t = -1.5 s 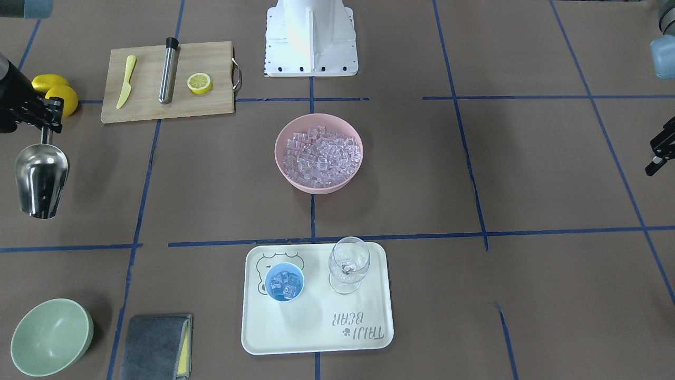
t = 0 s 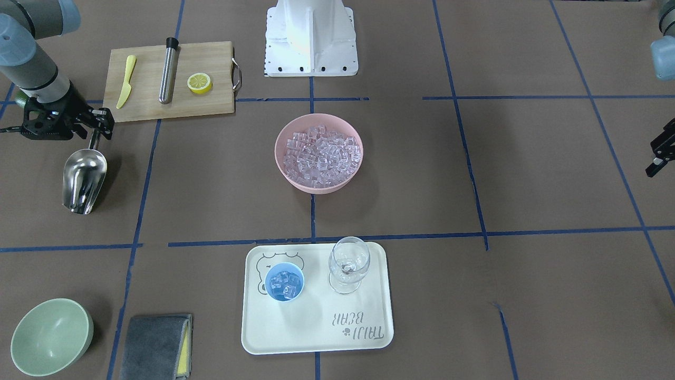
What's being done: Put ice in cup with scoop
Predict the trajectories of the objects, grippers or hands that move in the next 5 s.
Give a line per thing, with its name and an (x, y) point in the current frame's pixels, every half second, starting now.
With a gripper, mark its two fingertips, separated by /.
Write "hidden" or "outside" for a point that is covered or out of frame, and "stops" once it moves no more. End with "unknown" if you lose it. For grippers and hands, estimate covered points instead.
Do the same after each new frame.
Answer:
robot's left gripper: outside/(650, 175) outside/(652, 175) outside/(655, 166) outside outside outside outside outside outside stops
robot's right gripper: (110, 137)/(87, 137) (106, 135)/(68, 135) (49, 143)/(5, 149) outside outside outside outside outside outside outside outside

